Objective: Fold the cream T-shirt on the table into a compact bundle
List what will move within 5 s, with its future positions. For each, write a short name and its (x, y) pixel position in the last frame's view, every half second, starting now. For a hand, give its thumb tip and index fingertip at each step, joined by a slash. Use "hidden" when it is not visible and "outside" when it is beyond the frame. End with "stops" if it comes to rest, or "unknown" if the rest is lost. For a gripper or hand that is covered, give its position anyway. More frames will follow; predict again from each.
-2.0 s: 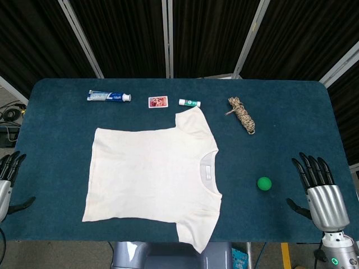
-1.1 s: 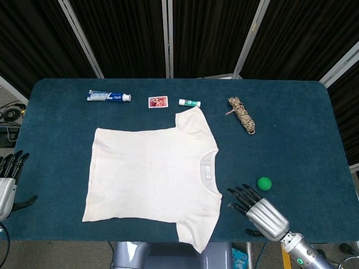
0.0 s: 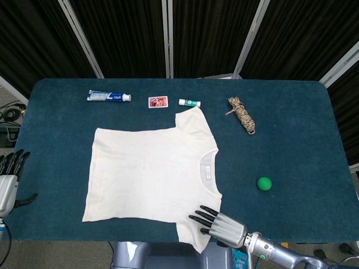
left robot hand: (38, 194)/(30, 152) (38, 194)/(30, 152) (38, 194)/(31, 152) (39, 194)/(33, 153) (68, 205)/(73, 182) (81, 219)/(86, 206) (86, 223)/(91, 213) (88, 222)/(92, 212) (90, 218)/(93, 212) (91, 217)/(94, 214) (91, 225)/(94, 222)
right robot hand: (217, 243)/(202, 233) (209, 235)/(195, 226) (204, 225)/(191, 215) (204, 222)/(195, 217) (205, 220)/(198, 217) (205, 220)/(199, 217) (206, 220)/(200, 217) (206, 220)/(201, 217) (206, 220)/(201, 217) (209, 221)/(203, 220) (213, 226)/(206, 226)

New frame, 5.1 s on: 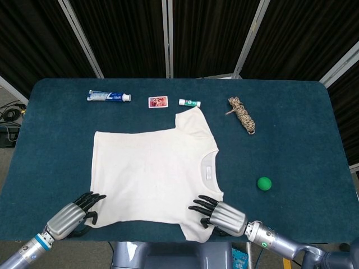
cream T-shirt: (158, 178) (158, 188) (159, 198) (157, 185) (158, 174) (159, 170) stops
left robot hand: (90, 227)/(94, 224) (86, 238)/(90, 235) (84, 248)/(87, 245) (85, 212)/(88, 209) (86, 181)/(89, 177) (89, 167)/(92, 163) (91, 162)/(93, 158) (91, 159)/(93, 154) (93, 157)/(95, 152) (95, 156)/(98, 150) (95, 155)/(99, 140)
right robot hand: (214, 228)/(206, 227) (218, 243)/(210, 241) (220, 255)/(214, 252) (218, 219)/(212, 217) (214, 186)/(208, 182) (209, 165)/(204, 160) (207, 156)/(203, 152) (207, 151)/(202, 146) (208, 148)/(204, 143) stops

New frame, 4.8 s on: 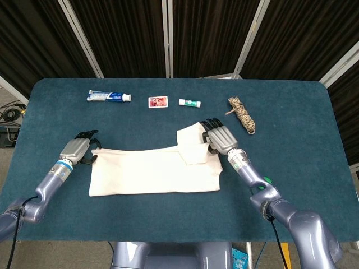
left robot hand: (96, 156)/(100, 148) (92, 153)/(96, 127) (90, 151)/(94, 124) (86, 150)/(89, 123) (67, 164)/(67, 124) (49, 174)/(42, 133) (45, 170)/(37, 131) stops
right robot hand: (209, 147)/(205, 142) (210, 146)/(206, 141) (211, 145)/(208, 140) (214, 158)/(200, 129) (228, 159)/(210, 127) (217, 135)/(204, 106) (206, 131)/(199, 114) (201, 131)/(199, 120) (203, 132)/(200, 122) (201, 132)/(198, 124) (198, 132)/(197, 125)

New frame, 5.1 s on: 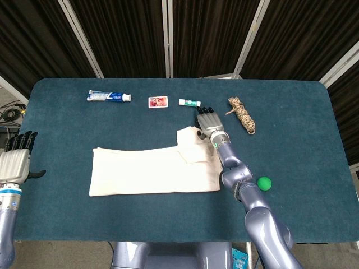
left robot hand: (45, 171)/(38, 132) (47, 171)/(40, 133) (50, 173)/(43, 133) (52, 174)/(46, 135) (54, 175)/(49, 135) (55, 175)/(50, 136) (55, 175)/(50, 136) (54, 175)/(49, 136) (55, 176)/(50, 136) (62, 176)/(61, 137) (76, 180)/(84, 149)
right robot hand: (198, 132)/(196, 126) (197, 132)/(195, 126) (197, 138)/(195, 132) (200, 145)/(197, 140) (205, 152)/(200, 146) (207, 157)/(200, 151) (206, 159)/(199, 153) (206, 160)/(199, 154) (218, 157)/(203, 144) (260, 167)/(249, 136) (279, 174)/(282, 136)

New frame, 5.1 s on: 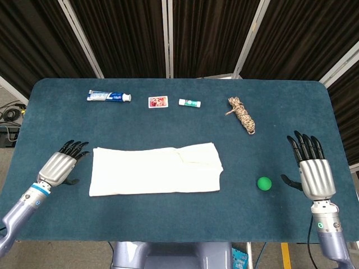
left robot hand: (79, 180)/(89, 152) (83, 179)/(93, 163) (87, 175)/(98, 164) (93, 173)/(104, 165) (95, 173)/(105, 166) (97, 174)/(108, 165) (99, 173)/(109, 166) (100, 174)/(109, 168) (102, 173)/(107, 170) (99, 172)/(104, 170) (91, 171)/(96, 169)
right robot hand: (282, 175)/(288, 137) (284, 175)/(293, 136) (285, 174)/(295, 135) (286, 174)/(295, 135) (285, 173)/(295, 134) (285, 173)/(295, 134) (285, 173)/(295, 134) (285, 173)/(295, 134) (284, 173)/(294, 134) (284, 173)/(293, 135) (282, 174)/(291, 136)

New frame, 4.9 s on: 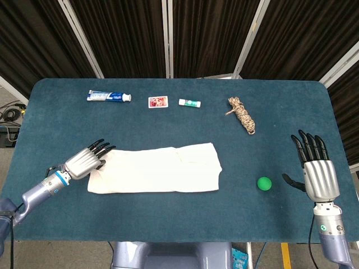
cream T-shirt: (155, 169) (148, 170) (128, 171) (107, 172) (111, 171) (124, 171) (129, 170) (131, 171) stops
left robot hand: (93, 171)/(98, 169) (84, 172)/(89, 169) (63, 172)/(68, 169) (41, 173)/(46, 170) (62, 165)/(68, 160) (96, 161)/(102, 157) (116, 164)/(123, 159) (129, 171)/(136, 166) (136, 173)/(144, 168) (141, 172)/(153, 162) (146, 167)/(167, 149)
right robot hand: (283, 174)/(292, 136) (282, 175)/(289, 136) (281, 175)/(290, 136) (281, 175)/(290, 136) (283, 174)/(293, 135) (286, 173)/(297, 134) (287, 173)/(299, 133) (288, 172)/(302, 132) stops

